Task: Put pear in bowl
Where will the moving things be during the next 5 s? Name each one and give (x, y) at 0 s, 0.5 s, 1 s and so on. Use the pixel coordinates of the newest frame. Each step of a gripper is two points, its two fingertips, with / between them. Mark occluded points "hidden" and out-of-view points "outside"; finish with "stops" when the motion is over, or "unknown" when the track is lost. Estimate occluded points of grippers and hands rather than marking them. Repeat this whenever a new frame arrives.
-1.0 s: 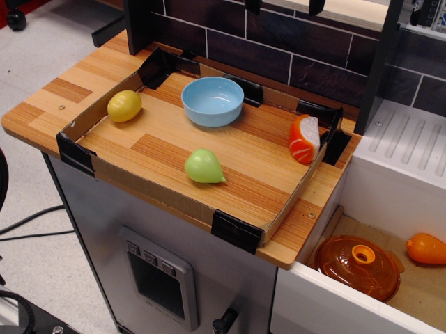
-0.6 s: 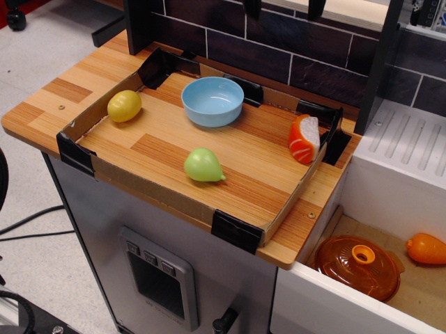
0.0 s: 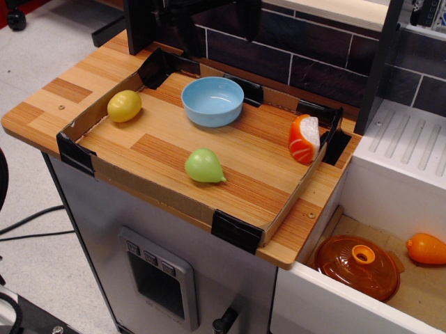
green toy pear: (204, 166) (204, 166) (204, 166) (203, 167) (202, 167) (202, 139) (203, 92) (203, 61) (200, 99) (216, 102) (216, 102)
black robot gripper: (195, 57)/(251, 40) (177, 106)/(230, 90) (181, 144)/(231, 124) (182, 160)/(227, 143) (183, 177)/(223, 162) (184, 155)/(221, 140) (186, 108)/(221, 92) (187, 75)/(221, 59) (187, 102)/(222, 86) (174, 62)/(217, 39) (164, 42)/(211, 18)

